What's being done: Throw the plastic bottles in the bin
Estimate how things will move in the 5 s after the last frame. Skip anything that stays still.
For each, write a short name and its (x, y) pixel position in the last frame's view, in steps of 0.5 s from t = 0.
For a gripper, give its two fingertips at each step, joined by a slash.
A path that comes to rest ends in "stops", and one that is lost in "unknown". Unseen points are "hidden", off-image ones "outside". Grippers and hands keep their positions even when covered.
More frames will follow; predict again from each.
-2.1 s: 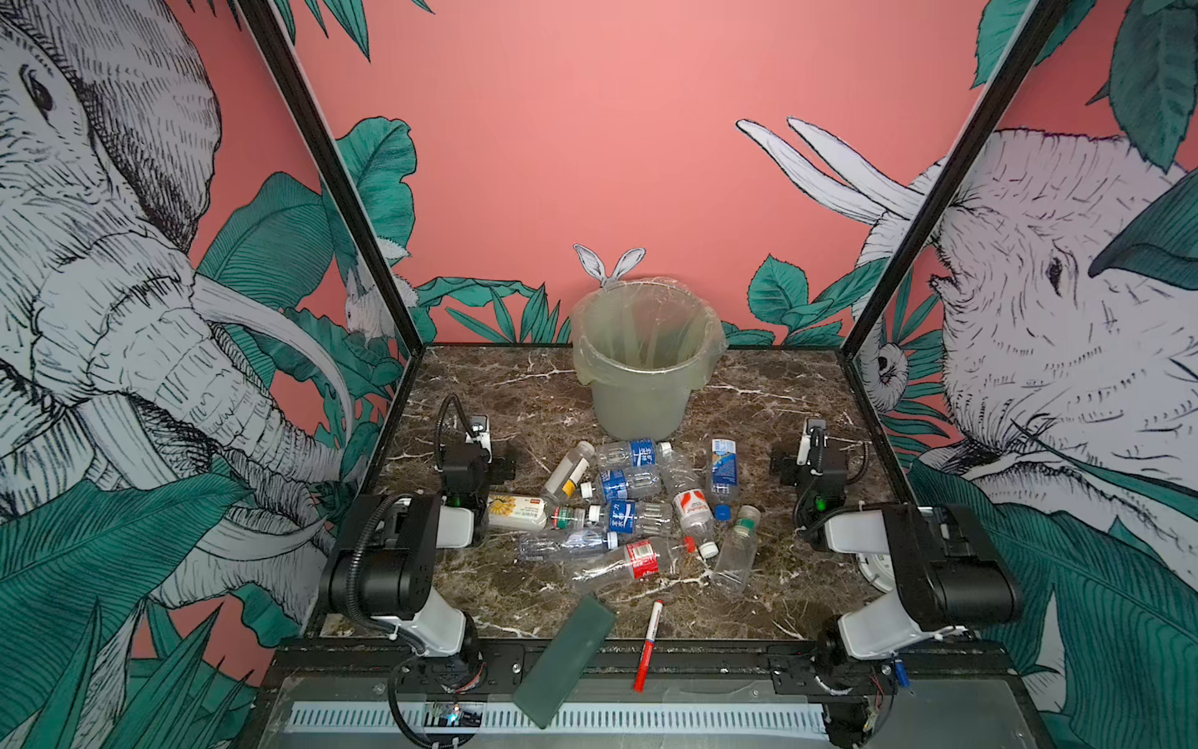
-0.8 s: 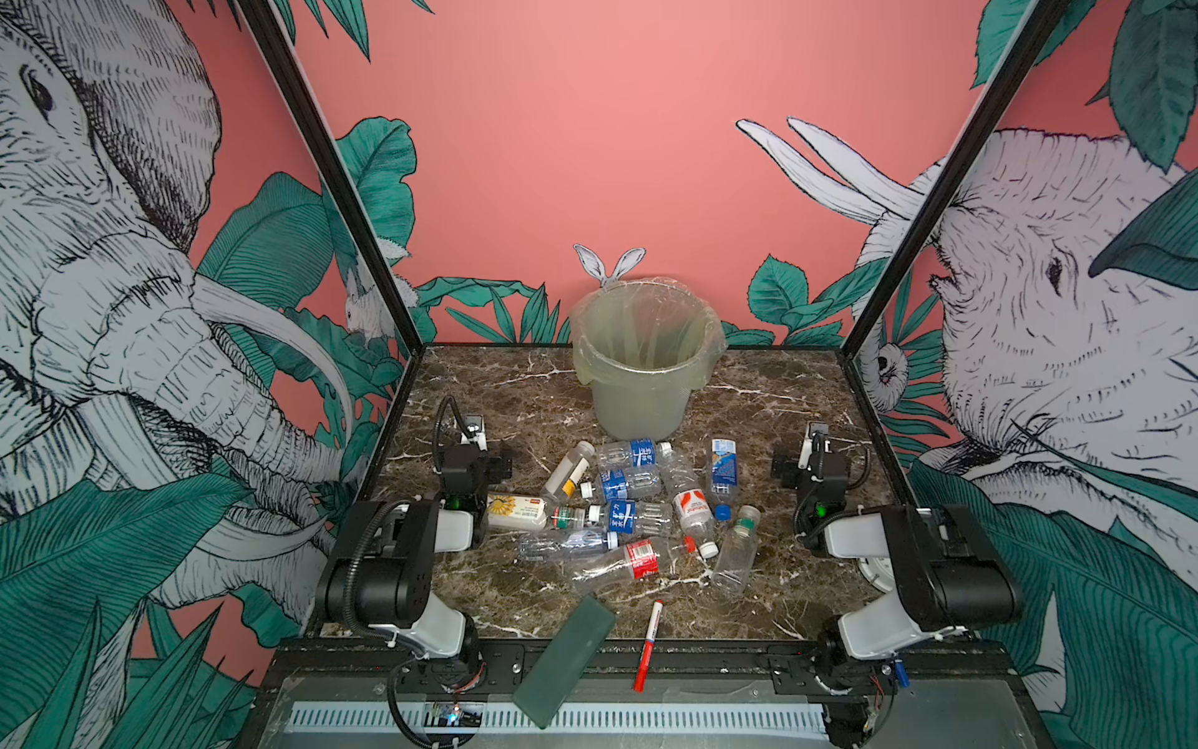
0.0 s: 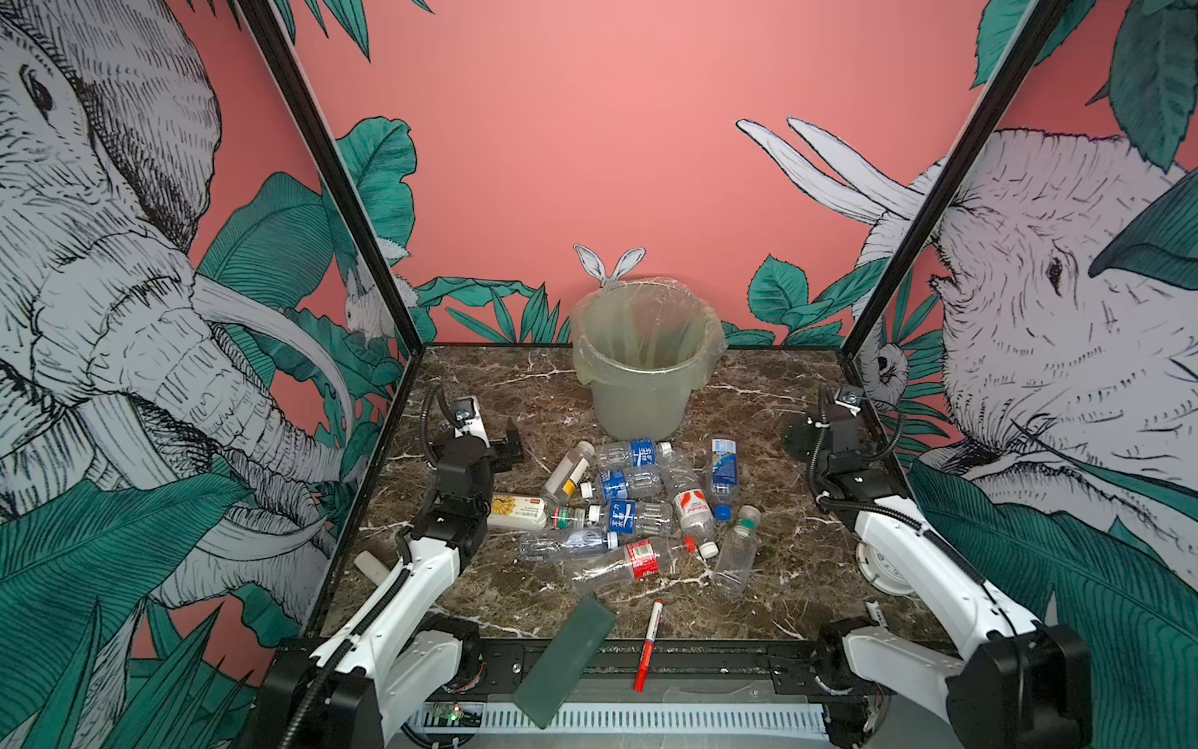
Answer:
clear cola bottle with red cap: (627, 562) (627, 562) (627, 562) (627, 562) (627, 562) (627, 562) (628, 565) (628, 562) (614, 543) (595, 507) (591, 459)
robot's left gripper: (459, 430)/(508, 421) (527, 452)/(570, 459) (606, 505)/(632, 530) (623, 540)/(644, 572) (626, 542)/(646, 574) (626, 544)/(645, 576) (625, 551)/(642, 580) (629, 545)/(642, 568) (609, 529)/(626, 550) (577, 498)/(599, 514) (572, 424)/(600, 437)
robot's right gripper: (800, 420)/(848, 440) (751, 472)/(800, 480) (746, 509)/(796, 516) (741, 510)/(790, 520) (743, 515)/(790, 526) (741, 521)/(788, 532) (741, 524)/(787, 536) (740, 523)/(786, 534) (740, 520)/(786, 531) (736, 514)/(782, 521) (734, 504)/(780, 507)

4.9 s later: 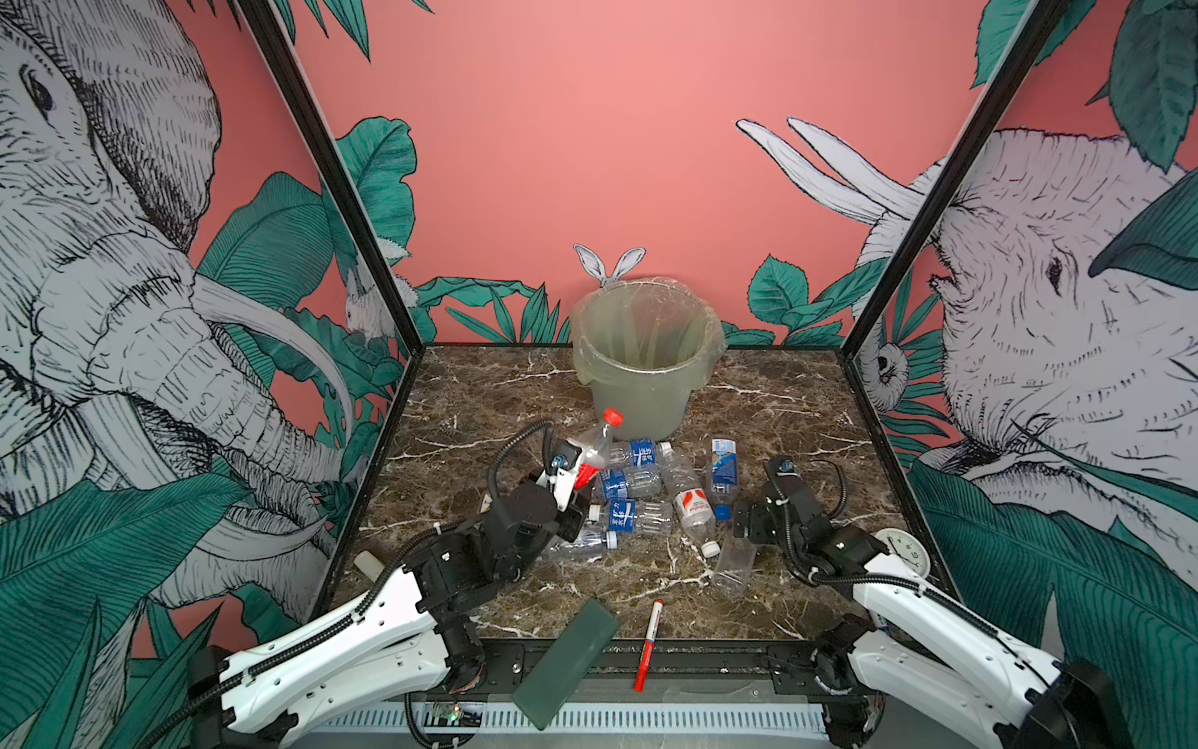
clear cola bottle with red cap: (578, 477) (626, 407) (640, 366) stops
robot's left gripper: (567, 465)/(592, 478) (594, 249)/(645, 263) (570, 293)/(622, 310) (544, 368)/(592, 382) (529, 416)/(575, 424) (517, 450)/(562, 454) (514, 467)/(558, 471) (514, 472)/(557, 476) (515, 473)/(559, 477) stops
robot's right gripper: (735, 505)/(781, 509) (734, 500)/(781, 503) (736, 500)/(782, 504) (718, 489)/(761, 488) (685, 490)/(721, 480) (668, 491)/(702, 481) (668, 488)/(701, 479) (666, 498)/(698, 488) (668, 501)/(696, 492) (672, 494)/(695, 487) (686, 496)/(709, 487)

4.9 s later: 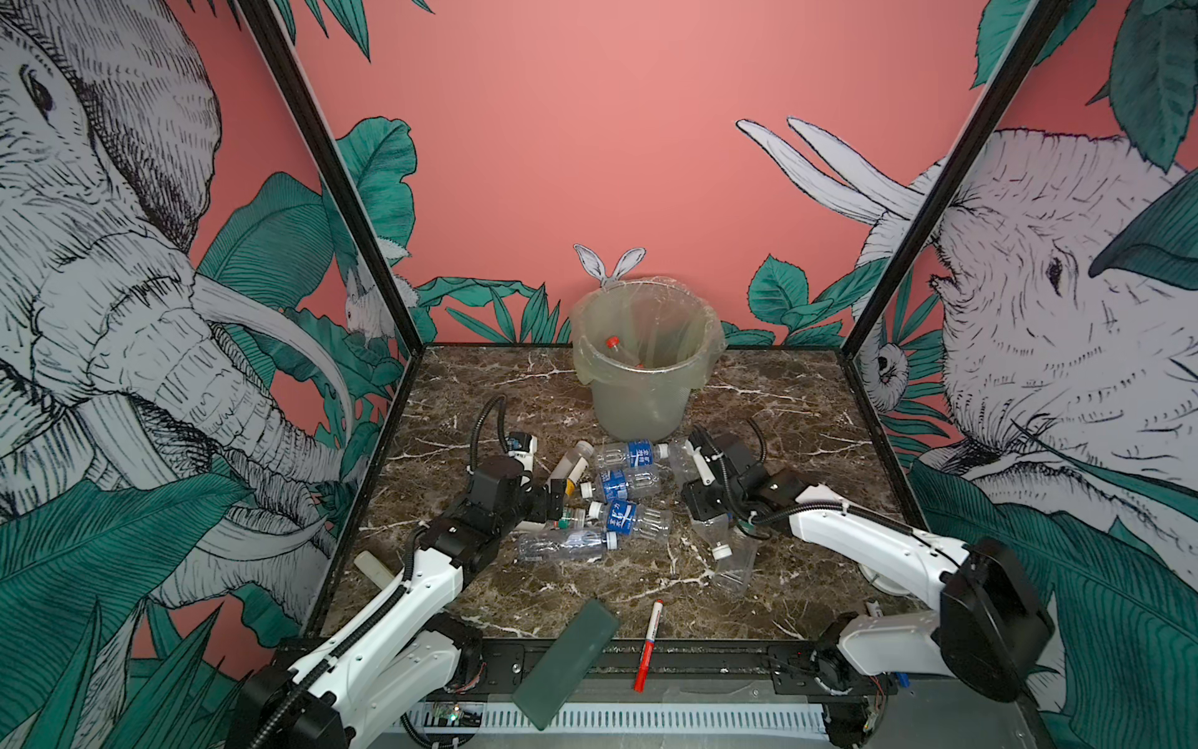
white-capped bottle with red and white label: (702, 500) (721, 492) (721, 448) (645, 293) (642, 373) stops
robot's left gripper: (521, 479)/(563, 483) (526, 480)/(567, 483) (528, 481)/(568, 485) (527, 482)/(567, 486) (517, 491)/(562, 495) (512, 497)/(557, 501) (517, 499)/(559, 503) (532, 492)/(573, 500) (560, 492)/(597, 509) (569, 494)/(604, 515) (569, 496)/(604, 516)
robot's right gripper: (682, 495)/(705, 487) (703, 499)/(727, 490) (700, 448)/(725, 439) (639, 248)/(691, 242) (681, 307)/(734, 297) (696, 395)/(745, 383) (707, 444)/(754, 433) (707, 460)/(754, 454) (707, 463)/(752, 462) (701, 465)/(745, 465) (700, 468)/(742, 469)

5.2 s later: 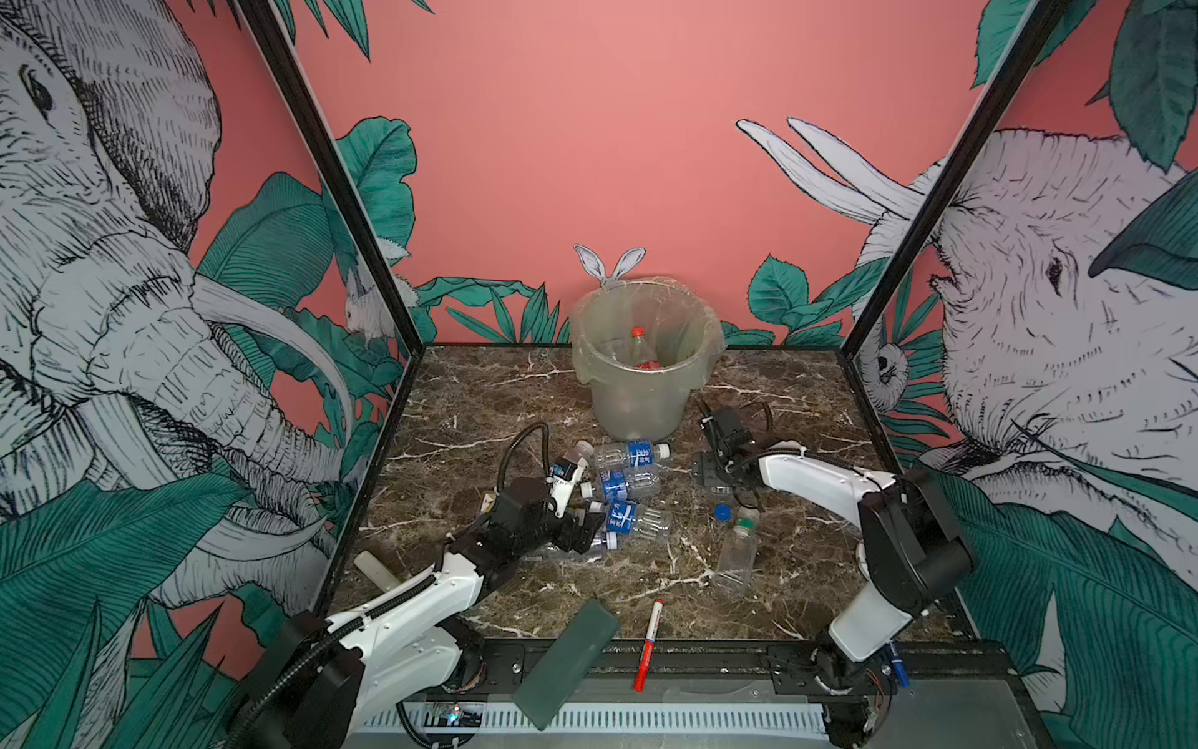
blue-capped bottle with blue label: (723, 476) (723, 476) (723, 476) (724, 479) (719, 471) (715, 470) (716, 481) (705, 436) (648, 324) (643, 369) (646, 389)
robot's right gripper: (700, 470)/(741, 472) (703, 476)/(741, 477) (706, 476)/(738, 477) (710, 477)/(735, 478) (707, 463)/(731, 465) (703, 469)/(727, 468) (702, 483)/(727, 477) (682, 421)/(709, 413) (632, 286)/(685, 277) (682, 314)/(739, 306) (706, 405)/(759, 402)

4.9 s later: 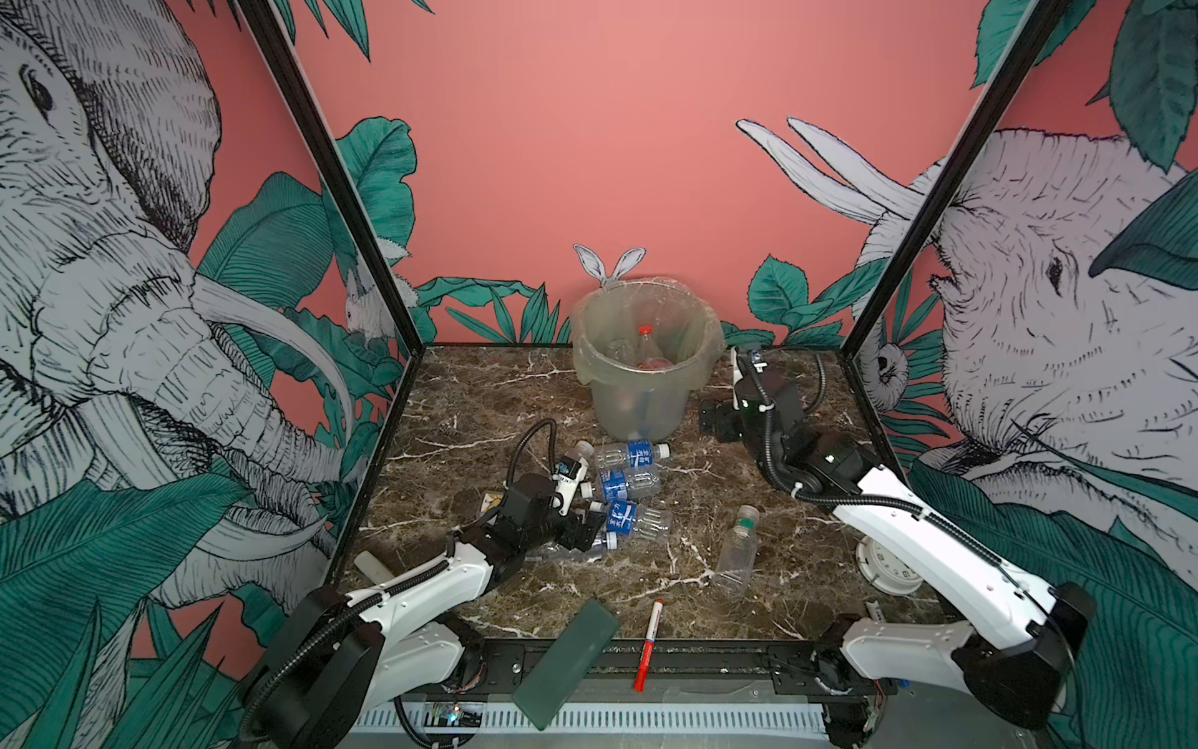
clear bottle with green neck band: (737, 551) (737, 551) (737, 551) (737, 551) (737, 551) (737, 551) (736, 551) (734, 551) (731, 551) (727, 547) (720, 529)
robot's right gripper: (701, 395)/(754, 391) (718, 454)/(768, 457) (727, 489)/(776, 501) (718, 515)/(766, 530) (714, 525)/(760, 542) (713, 535)/(758, 551) (715, 541)/(754, 556) (719, 547)/(753, 560) (718, 549)/(751, 561) (721, 550)/(746, 559) (707, 537)/(731, 541)

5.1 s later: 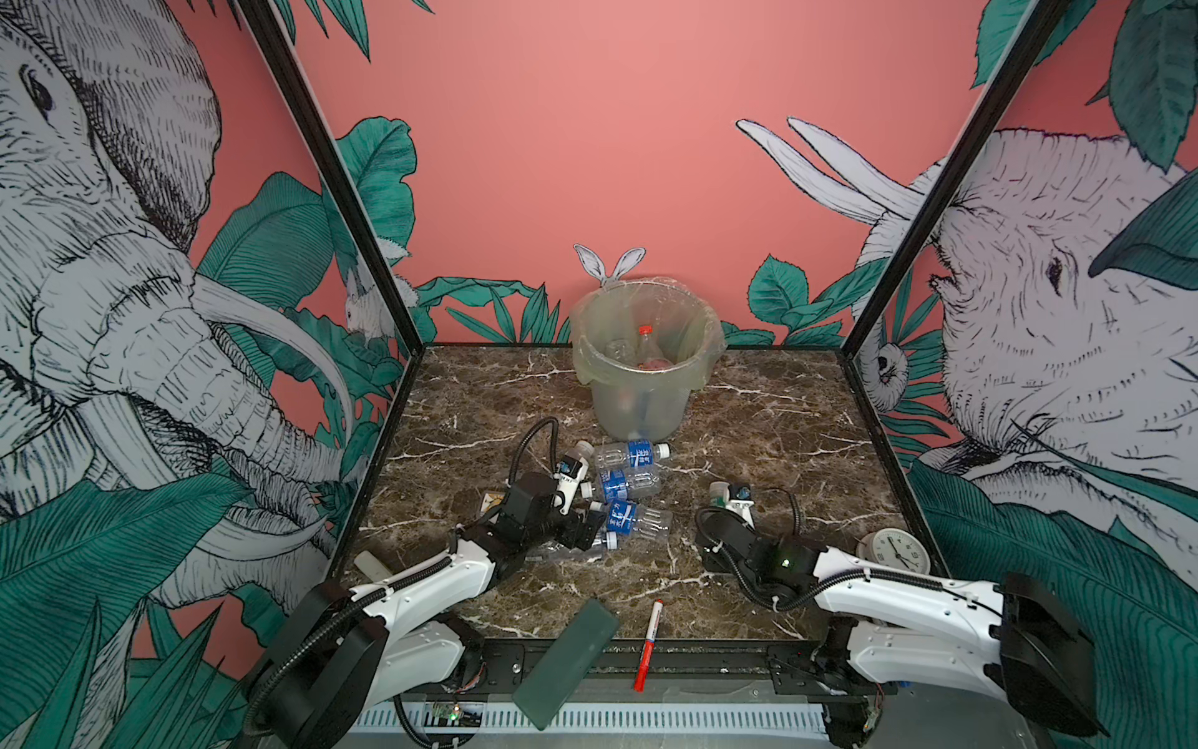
clear bottle with green neck band: (719, 526) (708, 507) (689, 445) (643, 297) (632, 361) stops
robot's left gripper: (570, 498)/(605, 517) (569, 498)/(605, 517) (569, 498)/(604, 517) (568, 498)/(603, 516) (566, 496)/(603, 514) (565, 493)/(602, 511) (557, 477)/(596, 493) (541, 494)/(582, 509) (538, 519)/(579, 531) (537, 534)/(579, 544) (543, 533)/(584, 544)
robot's right gripper: (705, 535)/(729, 538) (691, 518)/(715, 515) (673, 471)/(699, 463) (629, 270)/(683, 267) (673, 327)/(728, 319) (700, 418)/(750, 408) (702, 447)/(749, 438) (696, 452)/(741, 444) stops

